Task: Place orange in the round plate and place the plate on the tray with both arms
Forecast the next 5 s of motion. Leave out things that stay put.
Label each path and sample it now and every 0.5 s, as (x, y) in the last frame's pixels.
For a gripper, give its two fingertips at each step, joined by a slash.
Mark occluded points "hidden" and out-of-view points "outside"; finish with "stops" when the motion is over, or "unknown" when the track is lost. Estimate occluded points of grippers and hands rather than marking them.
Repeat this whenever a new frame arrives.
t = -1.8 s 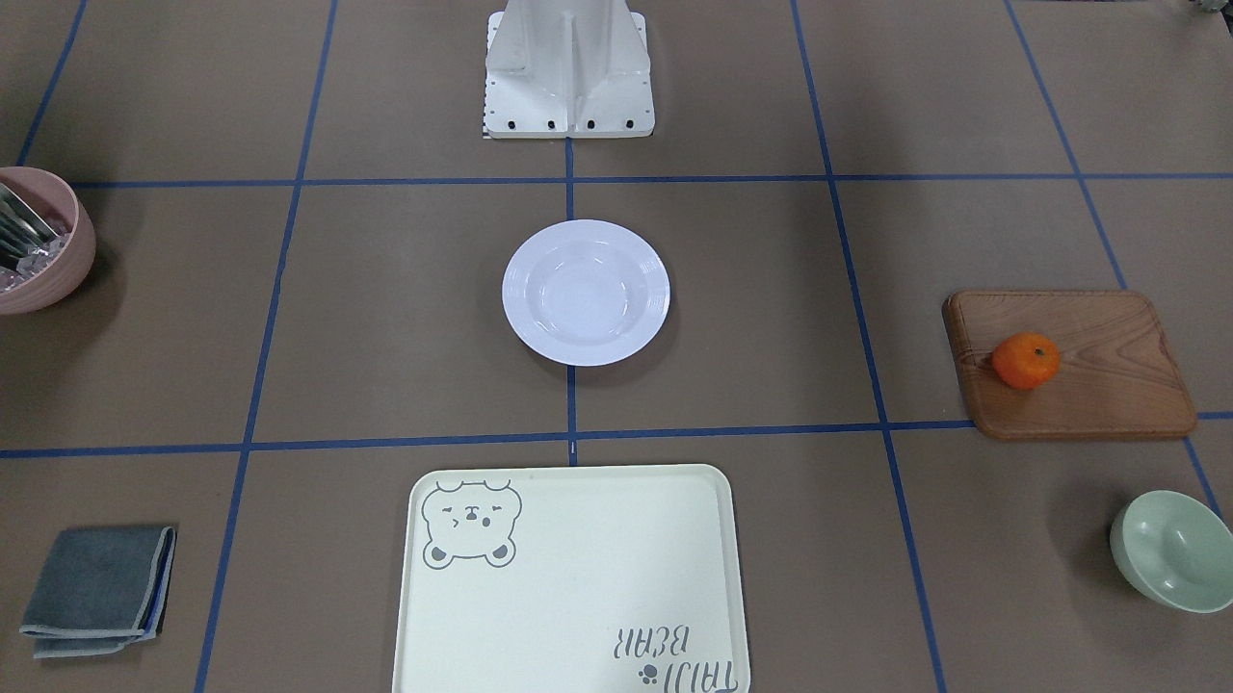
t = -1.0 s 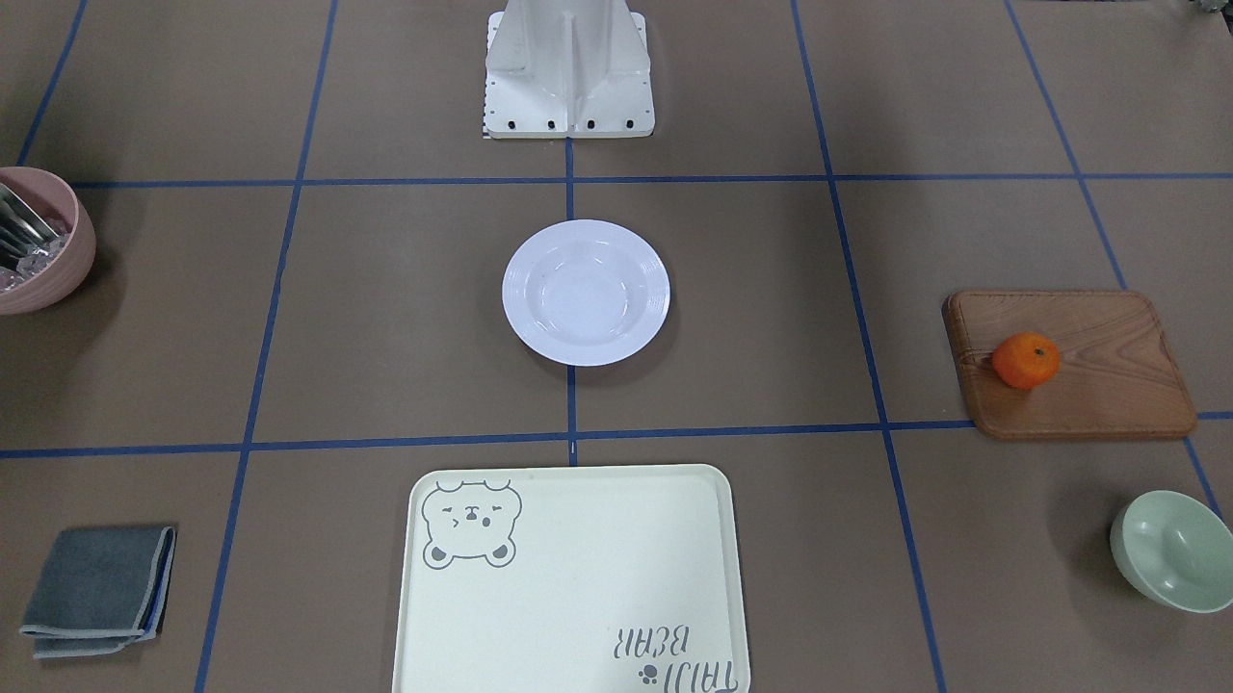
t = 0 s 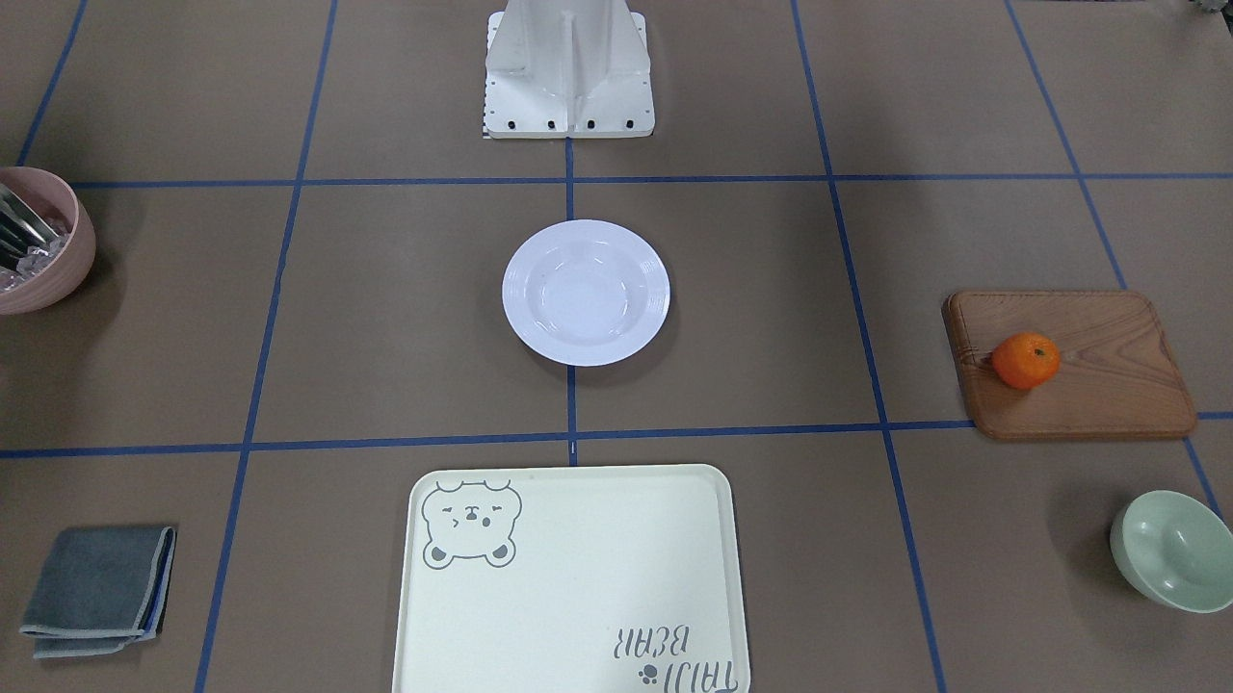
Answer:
orange: (1027, 360) (1027, 360) (1027, 360) (1027, 360) (1027, 360) (1026, 360) (1026, 360) (1022, 359) (996, 350) (941, 336) (773, 303)
robot's left gripper: outside outside outside outside/(1197, 270) (1152, 320)/(1079, 306) (1092, 327)/(1023, 315) (1063, 346)/(997, 334) (1054, 371)/(988, 360) (1035, 374)/(982, 364) (974, 351)/(918, 342) (777, 313)/(722, 314)
robot's right gripper: outside outside outside outside outside (107, 306)/(29, 305) (124, 303)/(47, 303) (126, 303)/(48, 303) (126, 304)/(49, 304) (130, 302)/(53, 304) (169, 294)/(100, 301)

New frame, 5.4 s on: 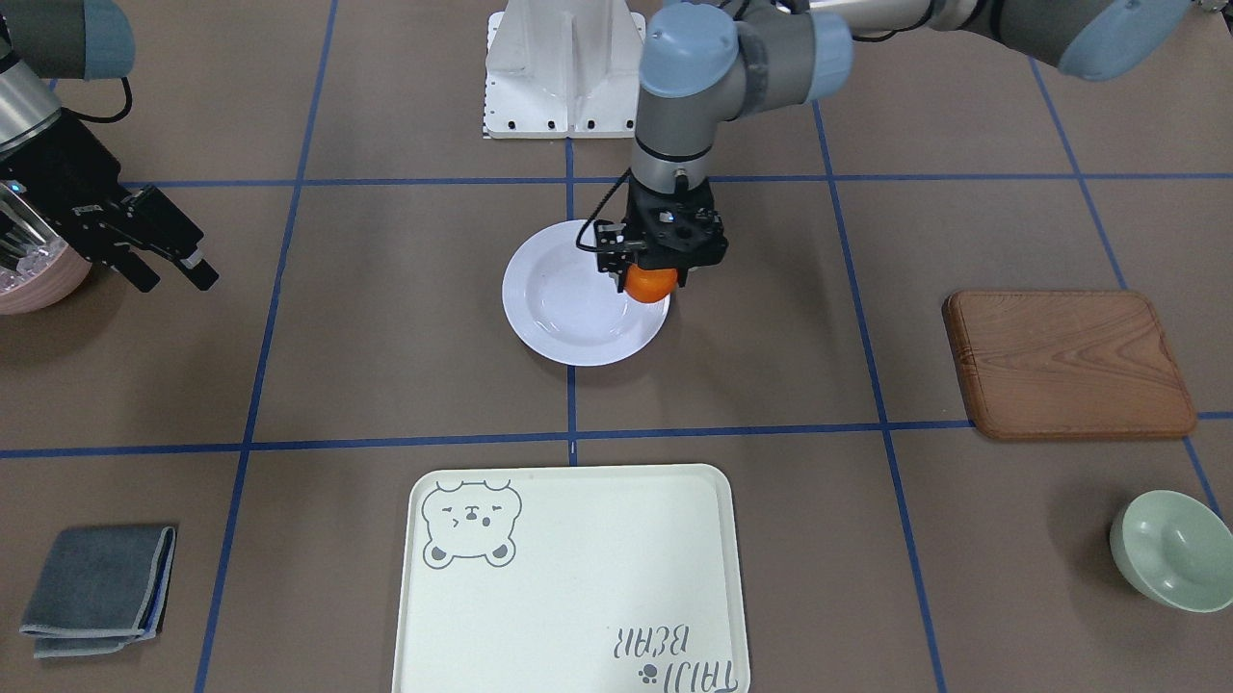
orange: (651, 279) (628, 281) (605, 283) (588, 285) stops
robot's left gripper: (678, 283)/(624, 287) (628, 284)/(578, 291) (620, 291)/(570, 296) (673, 284)/(600, 285) (919, 334)/(835, 319) outside/(1170, 334) outside outside stops
robot's right gripper: (211, 284)/(157, 287) (292, 277)/(252, 280) (350, 258)/(315, 265) (401, 241)/(365, 251) (446, 224)/(414, 233) (499, 230)/(468, 234) (529, 231)/(496, 231) (548, 234)/(520, 232) (557, 242)/(539, 240) (553, 250)/(542, 249) (550, 257)/(537, 255)

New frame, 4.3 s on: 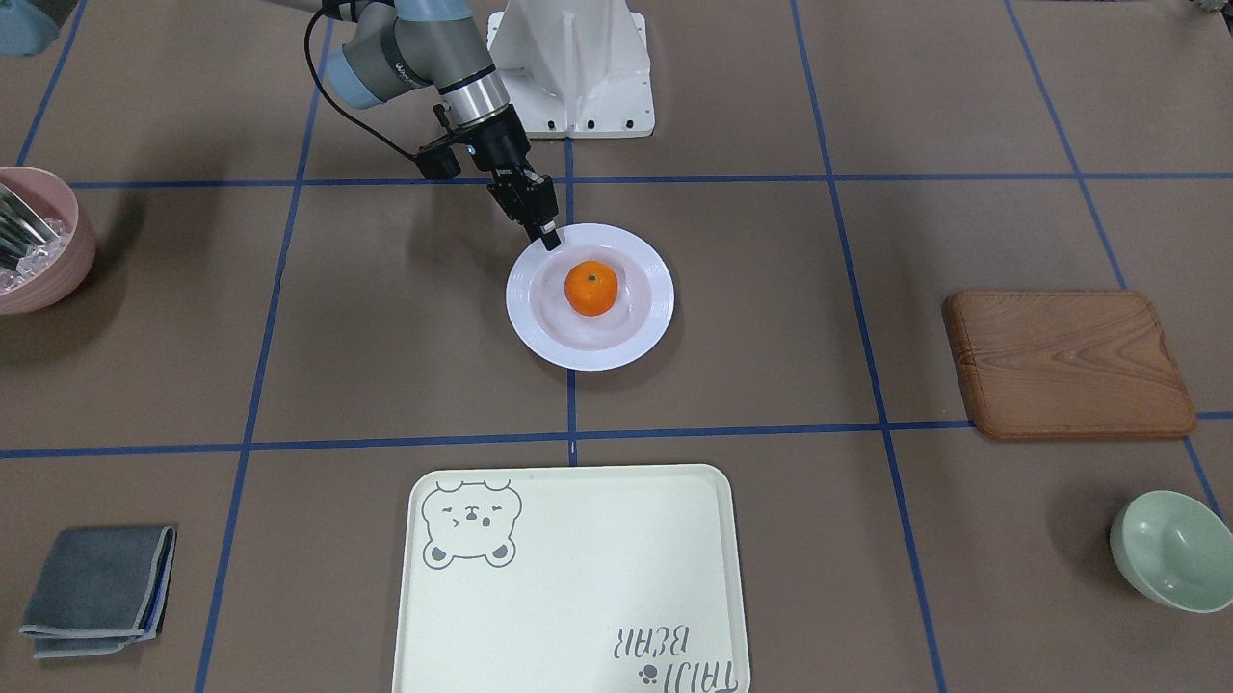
orange: (591, 289) (593, 289) (594, 290) (600, 295) (617, 314) (624, 365) (624, 437) (605, 520) (588, 596) (574, 656) (574, 654)
white round plate: (589, 296) (591, 298) (592, 299) (597, 299) (609, 293) (615, 333) (616, 404) (603, 486) (588, 557) (576, 614) (577, 613)
robot's right gripper: (555, 247)/(543, 245) (552, 253)/(540, 251) (550, 262)/(539, 260) (549, 269)/(543, 268) (553, 250)/(552, 250) (561, 233)/(561, 233) (564, 334)/(563, 334) (553, 475)/(552, 474) (542, 536)/(542, 535) (565, 510)/(562, 503) (575, 452)/(544, 430)

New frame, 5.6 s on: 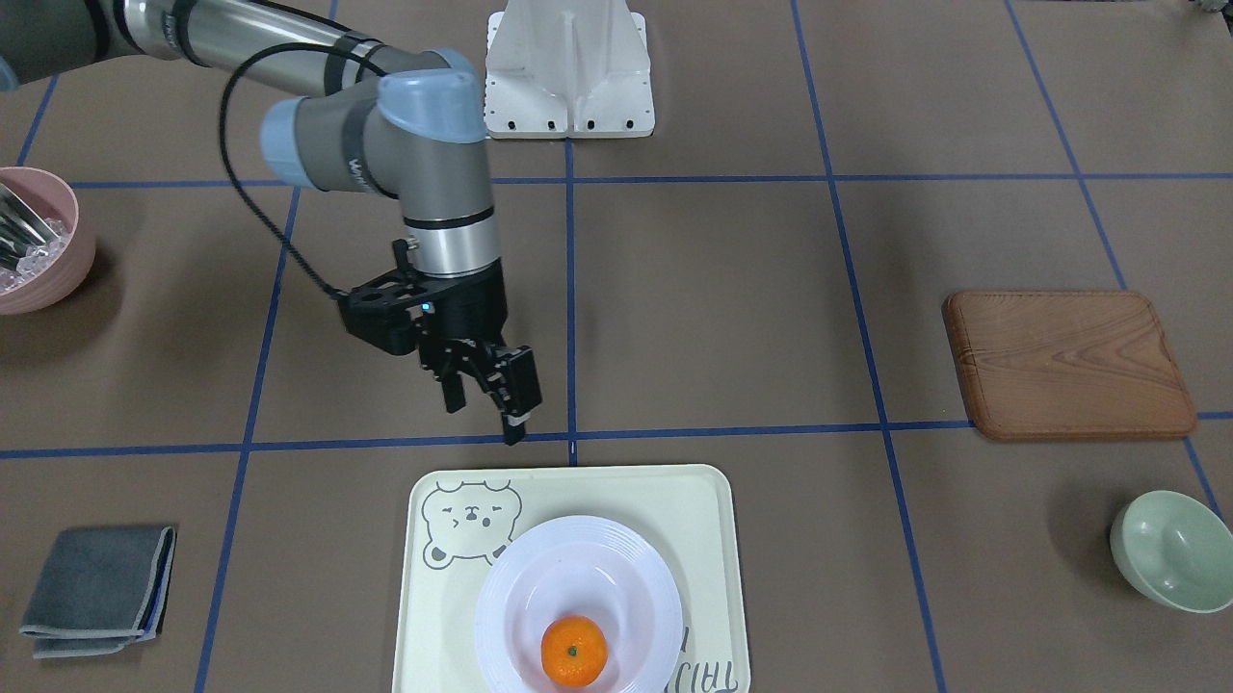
robot's right gripper: (406, 432)/(340, 409) (81, 421)/outside outside outside outside outside outside outside outside stops

